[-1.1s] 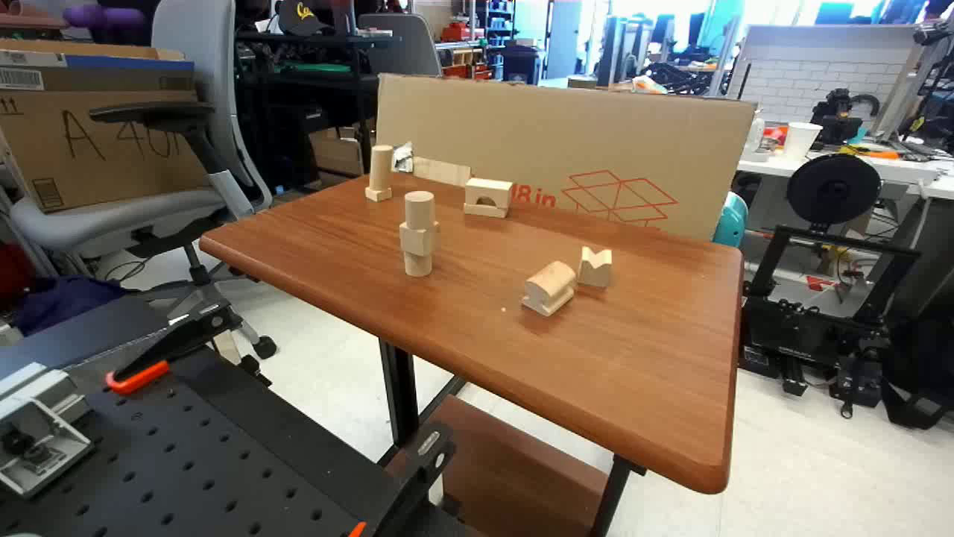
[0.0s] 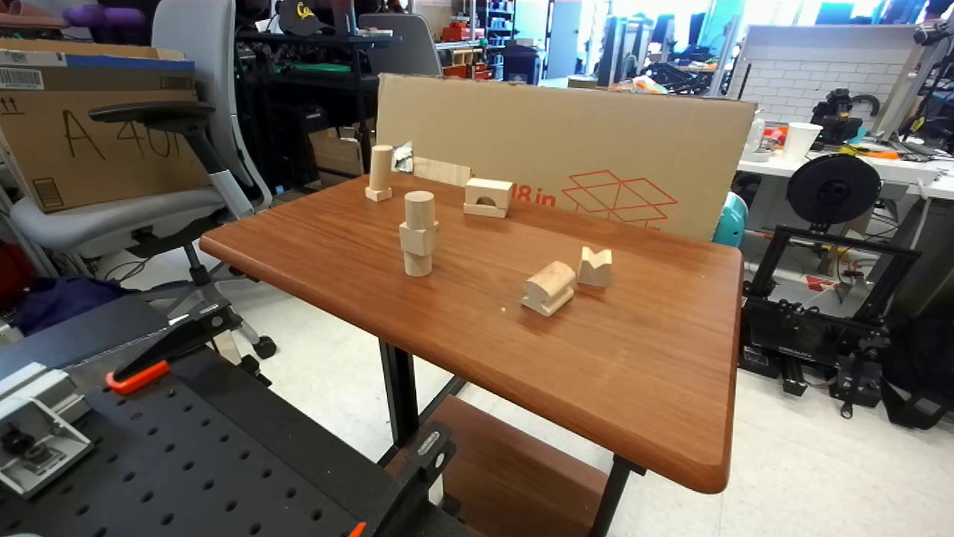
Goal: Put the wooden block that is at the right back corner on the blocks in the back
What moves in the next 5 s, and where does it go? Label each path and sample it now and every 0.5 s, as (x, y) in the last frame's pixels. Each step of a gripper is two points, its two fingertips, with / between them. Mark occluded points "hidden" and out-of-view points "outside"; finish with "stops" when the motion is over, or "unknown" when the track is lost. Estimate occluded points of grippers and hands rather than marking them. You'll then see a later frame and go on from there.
notched wooden block: (595, 267) (595, 267) (595, 267) (595, 267) (595, 267) (595, 267) (595, 267) (595, 267) (595, 266) (577, 199) (533, 153)
gripper: outside outside (534, 17)/(432, 12) (627, 101)/(520, 85) (671, 202)/(568, 179) (669, 258)/(574, 237) (656, 253)/(567, 238) (644, 253)/(559, 241) (616, 277)/(575, 270) (604, 221)/(575, 217) (531, 125)/(507, 122)

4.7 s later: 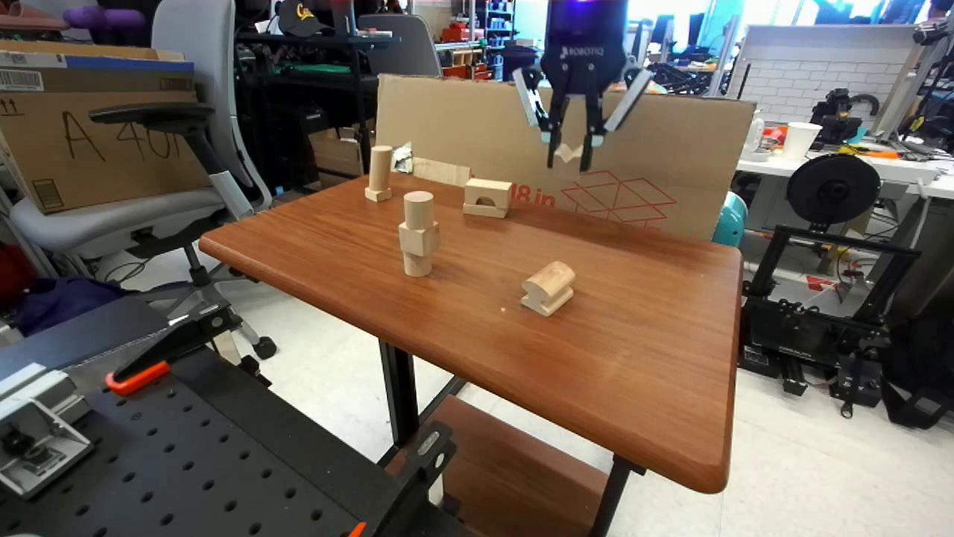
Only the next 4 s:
notched wooden block: (566, 163) (517, 149) (479, 145) (482, 161) (493, 164) (492, 170) stops
gripper: (583, 172)/(555, 170) (516, 125)/(493, 121) (492, 159)/(470, 154) (496, 172)/(474, 167) (509, 172)/(487, 168) (505, 178)/(483, 175) (501, 182)/(480, 179) (504, 180)/(481, 177) (528, 156)/(472, 153)

